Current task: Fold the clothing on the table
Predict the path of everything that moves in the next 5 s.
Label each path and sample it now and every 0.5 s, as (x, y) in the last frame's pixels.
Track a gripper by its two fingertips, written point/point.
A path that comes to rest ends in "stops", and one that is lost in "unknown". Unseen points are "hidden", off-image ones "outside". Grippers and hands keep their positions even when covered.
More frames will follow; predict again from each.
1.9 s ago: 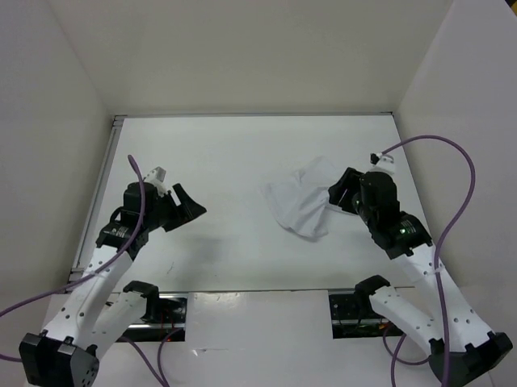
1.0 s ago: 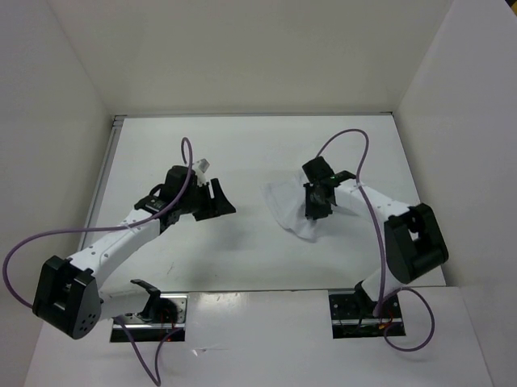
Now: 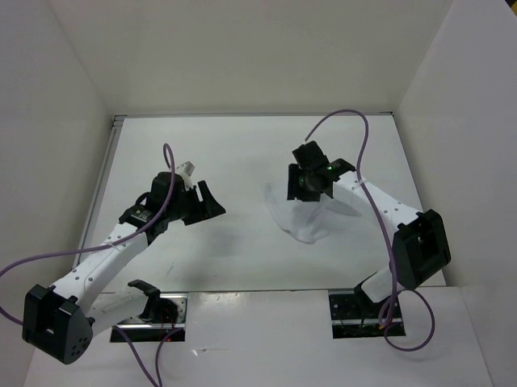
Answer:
white cloth: (309, 202) (309, 203) (295, 202) (292, 199) (290, 198) (290, 198) (296, 196) (267, 204) (257, 202) (253, 201) (253, 200)
robot's left gripper: (209, 214)/(224, 210) (207, 215)/(223, 210) (204, 215)/(219, 209) (206, 215)/(216, 211) (237, 228)/(249, 223) (255, 226)/(264, 221) (272, 203)/(272, 203) (251, 186)/(251, 186) (228, 202)/(228, 202) (221, 197)/(221, 197) (221, 197)/(221, 197)
robot's right gripper: (289, 197)/(302, 198) (309, 215)/(321, 216) (294, 214)/(294, 214) (275, 187)/(286, 190) (287, 188)/(298, 191) (293, 190)/(305, 193) (299, 198)/(312, 201) (305, 198)/(318, 202) (281, 224)/(291, 226) (271, 238)/(281, 239) (264, 233)/(273, 236)

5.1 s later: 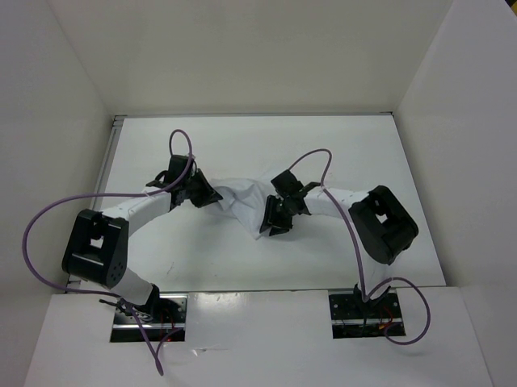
white cloth: (253, 200) (250, 195) (260, 199) (262, 200) (264, 200) (264, 202) stops
robot's left gripper: (221, 197)/(221, 197) (220, 199)/(220, 199) (219, 209)/(219, 209) (223, 219)/(223, 219) (223, 222)/(231, 218) (217, 225)/(226, 221) (213, 232)/(222, 227) (214, 235)/(223, 229) (222, 229)/(225, 227) (224, 221)/(224, 221) (218, 223)/(218, 223)
robot's right gripper: (261, 231)/(269, 234) (264, 224)/(264, 224) (305, 209)/(305, 209) (320, 202)/(320, 202) (311, 210)/(321, 210) (302, 220)/(312, 221) (303, 218)/(303, 218) (304, 218)/(304, 218) (302, 222)/(302, 222) (307, 223)/(307, 223) (310, 219)/(310, 219)

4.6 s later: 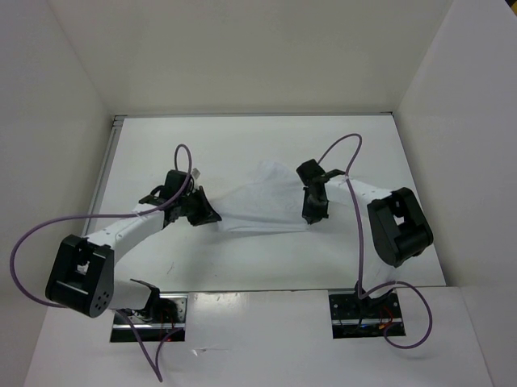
white cloth: (267, 202) (266, 205) (264, 202) (262, 188) (260, 175) (261, 185) (265, 218) (251, 237) (265, 173) (268, 154) (271, 205)
robot's left gripper: (219, 218)/(219, 218) (227, 222)/(227, 222) (225, 225)/(225, 225) (211, 214)/(211, 214) (223, 183)/(223, 183) (222, 129)/(222, 129) (222, 214)/(222, 214) (221, 206)/(221, 206) (231, 132)/(231, 132) (231, 182)/(231, 182) (236, 242)/(236, 242)
robot's right gripper: (311, 222)/(311, 222) (305, 214)/(305, 214) (310, 214)/(310, 214) (315, 205)/(315, 205) (313, 182)/(313, 182) (332, 122)/(332, 122) (317, 214)/(317, 214) (314, 212)/(314, 212) (309, 125)/(309, 125) (305, 179)/(305, 179) (302, 248)/(302, 248)

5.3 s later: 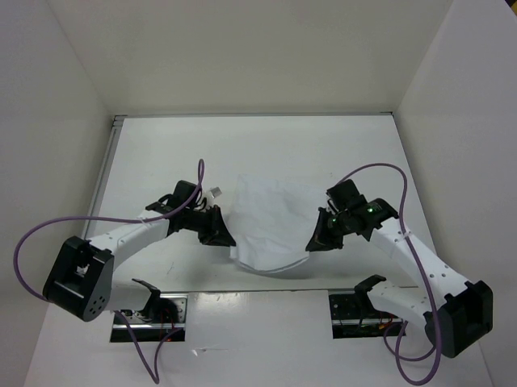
white cloth: (275, 223) (279, 210) (278, 197) (276, 192) stops
robot's left gripper: (235, 244)/(235, 244) (241, 225)/(241, 225) (233, 210)/(233, 210) (231, 208)/(231, 208) (229, 194)/(234, 188) (217, 169)/(220, 161) (223, 194)/(223, 194) (225, 211)/(225, 211) (225, 215)/(225, 215) (225, 215)/(225, 215) (227, 212)/(230, 210)
robot's right gripper: (307, 249)/(307, 249) (319, 228)/(319, 228) (333, 208)/(333, 208) (327, 191)/(327, 191) (321, 185)/(322, 186) (319, 151)/(328, 158) (280, 188)/(280, 188) (276, 216)/(276, 216) (273, 202)/(273, 202) (274, 169)/(274, 169) (294, 183)/(302, 184)

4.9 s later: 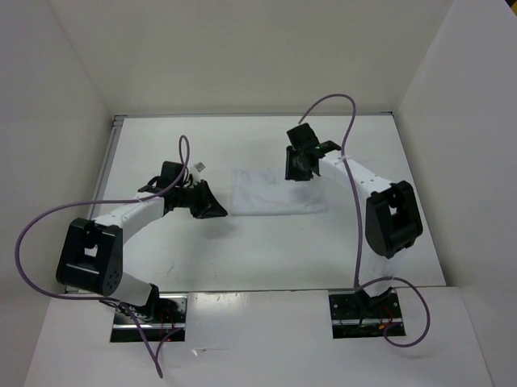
white cloth: (279, 193) (279, 193) (279, 192) (280, 191) (280, 189) (278, 190) (275, 190) (272, 191) (271, 191) (271, 191) (267, 191)
robot's left gripper: (226, 214)/(227, 213) (226, 212)/(234, 208) (230, 218)/(238, 214) (234, 213)/(236, 212) (235, 210)/(235, 210) (236, 209)/(236, 209) (235, 209)/(235, 209) (228, 209)/(228, 209) (215, 194)/(228, 189) (243, 184)/(243, 184) (257, 194)/(257, 194)
robot's right gripper: (288, 178)/(295, 178) (319, 187)/(327, 189) (332, 200)/(339, 203) (329, 203)/(336, 206) (329, 202)/(336, 205) (324, 206)/(330, 209) (325, 209)/(325, 209) (333, 206)/(334, 207) (328, 192)/(340, 198) (314, 200)/(324, 208) (306, 201)/(307, 202)

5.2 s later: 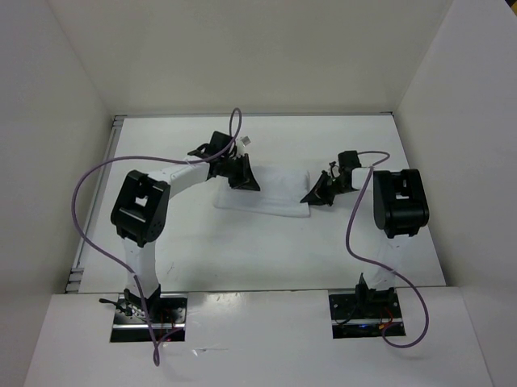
white cloth: (264, 191) (265, 200) (267, 205) (267, 206) (272, 206) (276, 206) (277, 205) (276, 205) (274, 204) (271, 205) (268, 205)
robot's left gripper: (260, 189)/(260, 189) (258, 204)/(258, 204) (264, 214)/(264, 214) (267, 213)/(267, 213) (266, 226)/(266, 226) (287, 227)/(287, 227) (293, 229)/(293, 229) (259, 189)/(265, 188) (236, 211)/(237, 211) (245, 214)/(246, 213) (245, 215)/(246, 215)
robot's right gripper: (302, 202)/(302, 202) (304, 217)/(304, 217) (307, 220)/(307, 220) (307, 220)/(307, 220) (308, 220)/(308, 220) (309, 205)/(309, 205) (301, 197)/(301, 197) (301, 197)/(301, 197) (297, 194)/(297, 194) (275, 199)/(275, 199) (256, 206)/(256, 206)

